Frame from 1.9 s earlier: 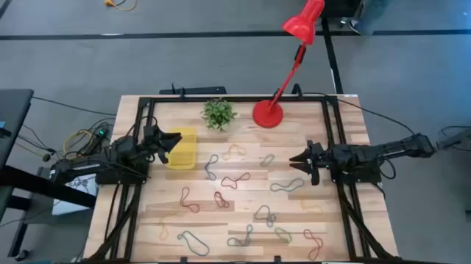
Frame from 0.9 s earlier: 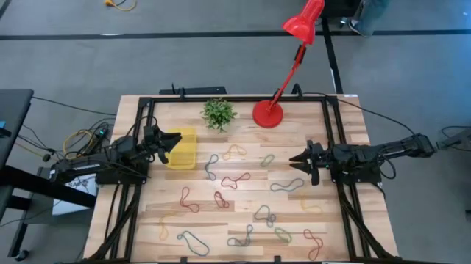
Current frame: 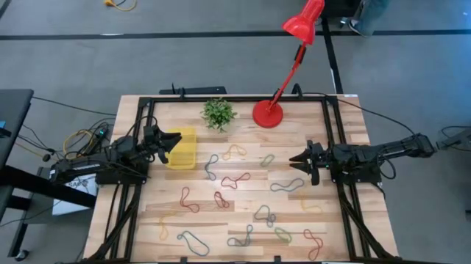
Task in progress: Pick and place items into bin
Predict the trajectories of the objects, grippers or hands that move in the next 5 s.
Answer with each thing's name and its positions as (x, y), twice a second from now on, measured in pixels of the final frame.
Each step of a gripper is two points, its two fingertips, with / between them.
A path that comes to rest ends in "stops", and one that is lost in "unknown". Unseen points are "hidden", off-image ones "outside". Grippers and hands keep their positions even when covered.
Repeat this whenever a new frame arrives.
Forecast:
robot's right gripper: (289, 165)/(289, 161) (289, 165)/(289, 161) (289, 165)/(289, 161) (289, 165)/(289, 161) (289, 165)/(289, 161) (289, 164)/(289, 160) (289, 158)/(289, 154) stops

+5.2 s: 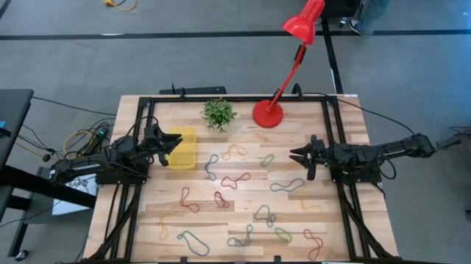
robot's left gripper: (182, 136)/(183, 139) (182, 137)/(183, 140) (182, 137)/(183, 140) (182, 137)/(183, 140) (179, 131)/(180, 134) (174, 124)/(175, 127) (185, 129)/(186, 132) stops
robot's right gripper: (289, 157)/(289, 153) (289, 156)/(289, 152) (289, 156)/(289, 152) (289, 154)/(290, 150) (290, 150)/(290, 145) (279, 153)/(281, 148) (266, 159)/(268, 155) (269, 168)/(269, 163) (267, 166)/(268, 161) (263, 168)/(264, 164) (262, 167)/(262, 166)

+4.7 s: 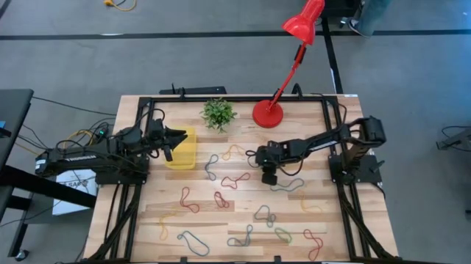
green rubber band: hidden hidden hidden (194, 147) (182, 150) (183, 156) (184, 159) (185, 161) stops
robot's left gripper: (186, 132)/(187, 135) (186, 132)/(187, 135) (182, 125)/(184, 127) (172, 113)/(175, 116) (162, 108)/(165, 110) (162, 111)/(166, 113) (163, 111)/(166, 114) (163, 112)/(166, 114) (167, 115)/(170, 118) (172, 121)/(174, 123) (173, 122)/(175, 125)
robot's right gripper: (263, 169)/(264, 165) (255, 165)/(256, 164) (223, 147)/(223, 147) (189, 149)/(189, 149) (178, 151)/(178, 151) (181, 157)/(181, 154) (187, 159)/(188, 154) (250, 194)/(250, 189) (275, 222)/(277, 218) (281, 236)/(283, 232) (282, 232)/(285, 229)

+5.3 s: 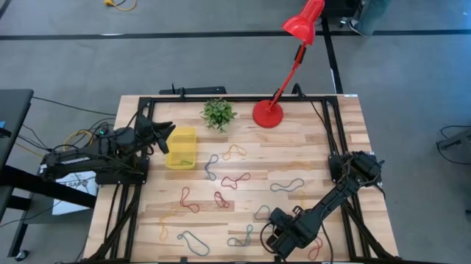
green rubber band: hidden hidden hidden hidden (209, 149) (185, 156) stops
robot's right gripper: (280, 231)/(283, 227) (279, 234)/(281, 232) (275, 217)/(276, 217) (245, 177)/(245, 177) (197, 135)/(197, 135) (178, 153)/(178, 153) (177, 154)/(178, 154) (178, 157)/(180, 153) (182, 159)/(184, 155) (231, 180)/(231, 175) (235, 190)/(235, 185)

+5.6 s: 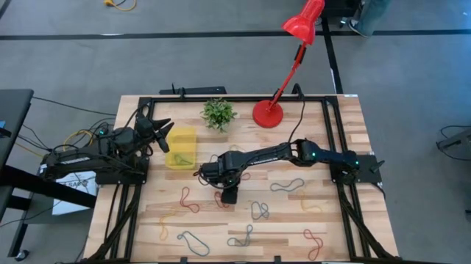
red rubber band: (235, 180) (235, 180) (205, 152) (181, 140) (182, 147) (185, 150) stops
robot's left gripper: (171, 120)/(174, 123) (171, 120)/(174, 123) (163, 113)/(167, 115) (148, 107)/(152, 108) (148, 107)/(152, 108) (148, 107)/(153, 109) (150, 108)/(154, 109) (177, 127)/(179, 131) (184, 153)/(182, 159) (211, 169)/(210, 174) (221, 190)/(220, 195)
robot's right gripper: (232, 192)/(233, 188) (227, 183)/(227, 183) (194, 138)/(194, 138) (178, 132)/(178, 132) (179, 141)/(180, 140) (181, 145)/(183, 140) (181, 151)/(183, 144) (212, 168)/(212, 161) (253, 150)/(253, 144) (271, 155)/(271, 149) (271, 169)/(271, 164)

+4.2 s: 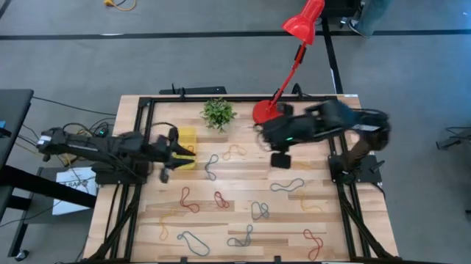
red rubber band: (222, 199) (222, 199) (221, 200) (219, 200) (219, 189) (211, 174) (171, 139) (179, 148) stops
robot's left gripper: (197, 155)/(196, 161) (213, 180)/(212, 185) (223, 196)/(221, 200) (221, 196)/(220, 200) (221, 197)/(220, 197) (212, 162)/(212, 162) (172, 136)/(172, 136) (175, 141)/(175, 141) (174, 144)/(176, 146) (190, 155)/(191, 159) (191, 189)/(191, 193)
robot's right gripper: (266, 141)/(267, 134) (269, 168)/(269, 162) (271, 168)/(271, 163) (271, 172)/(271, 167) stops

